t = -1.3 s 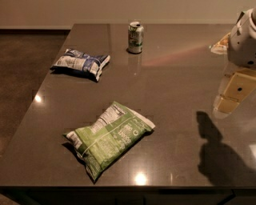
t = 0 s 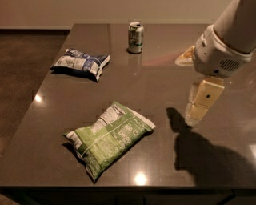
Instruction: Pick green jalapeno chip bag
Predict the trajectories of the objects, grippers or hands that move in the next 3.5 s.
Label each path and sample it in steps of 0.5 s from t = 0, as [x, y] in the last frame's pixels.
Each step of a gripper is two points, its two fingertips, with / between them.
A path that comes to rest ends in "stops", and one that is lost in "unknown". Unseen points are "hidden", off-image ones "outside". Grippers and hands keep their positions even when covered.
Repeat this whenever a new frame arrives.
green jalapeno chip bag: [108, 138] [108, 138] [108, 138] [108, 138] [108, 139] [106, 140] [104, 135] [111, 120]
robot gripper: [176, 62]/[190, 123] [155, 73]/[171, 133] [134, 84]/[152, 143] [119, 94]/[137, 151] [115, 102]/[132, 154] [111, 112]/[125, 151] [114, 122]/[119, 137] [120, 106]/[124, 117]

